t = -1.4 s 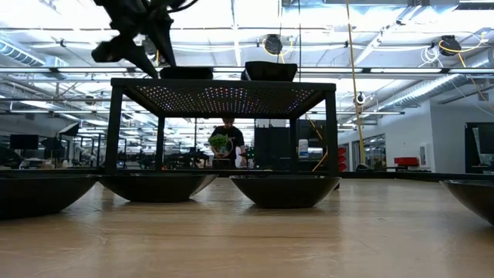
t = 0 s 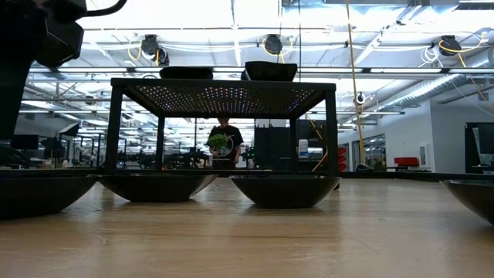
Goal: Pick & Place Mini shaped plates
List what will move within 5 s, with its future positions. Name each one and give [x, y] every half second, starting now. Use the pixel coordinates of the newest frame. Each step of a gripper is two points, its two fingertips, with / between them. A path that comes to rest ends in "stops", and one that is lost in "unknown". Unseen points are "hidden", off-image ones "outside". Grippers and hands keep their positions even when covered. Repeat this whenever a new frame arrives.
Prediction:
small black plate: [32, 195] [36, 187] [39, 179] [42, 171] [164, 1] [198, 29] [192, 48] [189, 65] [190, 72] stops
robot's left gripper: outside/[9, 135] outside/[4, 191] outside outside/[1, 156] [153, 8]/[154, 6] [177, 37]/[178, 36] [172, 57]/[172, 57] [168, 65]/[171, 63] [158, 68]/[172, 57] outside [160, 93]/[172, 74]

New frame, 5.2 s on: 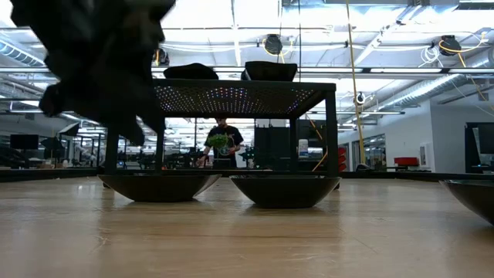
small black plate: [160, 188] [164, 188] [169, 188] [174, 189] [182, 189] [183, 181] [187, 138] [190, 89] [192, 31] [194, 70] [194, 72]
small black plate: [285, 192] [285, 192] [285, 192] [288, 192] [299, 192] [301, 192] [308, 193] [312, 193] stops
robot's left gripper: [149, 138]/[165, 126] [146, 160]/[163, 154] [153, 187]/[164, 187] [166, 180]/[170, 183] [191, 175]/[195, 178] [187, 181]/[190, 183] [183, 185]/[183, 185] [200, 46]/[201, 45] [172, 35]/[173, 34] [172, 60]/[178, 56] [169, 49]/[181, 39]

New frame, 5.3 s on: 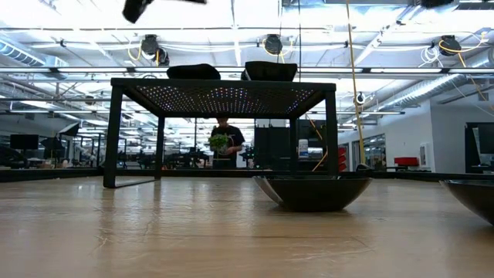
small black plate: [312, 193] [312, 193] [312, 193] [307, 190] [297, 187] [314, 142] hidden [194, 15] [197, 51] [194, 67] [195, 67]
robot's left gripper: [204, 5]/outside [255, 62]/[266, 36] [247, 169]/[262, 154] [243, 184]/[259, 169] [241, 188]/[257, 174] [260, 166]/[261, 166] outside [166, 5]/[167, 5] [173, 50]/[174, 48] [171, 56]/[176, 52] [166, 61]/[182, 47]

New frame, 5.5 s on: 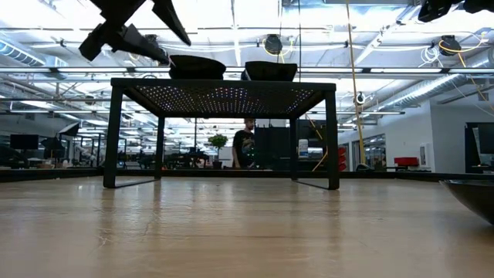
small black plate: [482, 200] [482, 200] [482, 200] [483, 200] [485, 200] [486, 199] [486, 126] hidden hidden hidden hidden
robot's left gripper: [170, 61]/[188, 44] [195, 36]/[209, 17] outside outside outside outside outside outside outside outside outside
robot's right gripper: outside outside outside [460, 26]/[426, 41] outside/[450, 133] outside/[480, 177] outside outside outside outside outside

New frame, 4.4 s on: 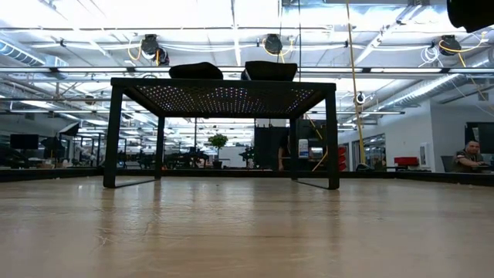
small black plate: hidden hidden hidden [181, 27] [190, 42] [196, 65] [197, 70] stops
robot's left gripper: outside outside outside [183, 4]/[183, 3] [179, 59]/[179, 58] [176, 65]/[183, 56] [161, 25]/outside [125, 17]/outside [112, 38]/[99, 17] [113, 51]/[102, 34] [113, 53]/[102, 37]
robot's right gripper: outside outside outside outside outside outside outside outside outside/[438, 12] outside/[463, 1] [426, 21]/[412, 30]

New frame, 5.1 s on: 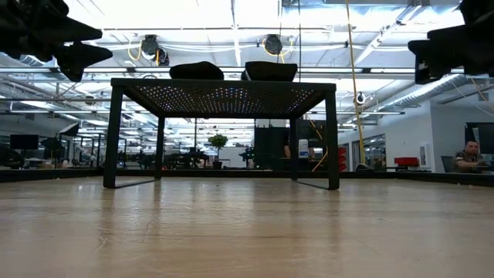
robot's right gripper: [426, 30]/[411, 39] [419, 54]/[405, 61] [417, 53]/[404, 60] [417, 49]/[404, 56] stops

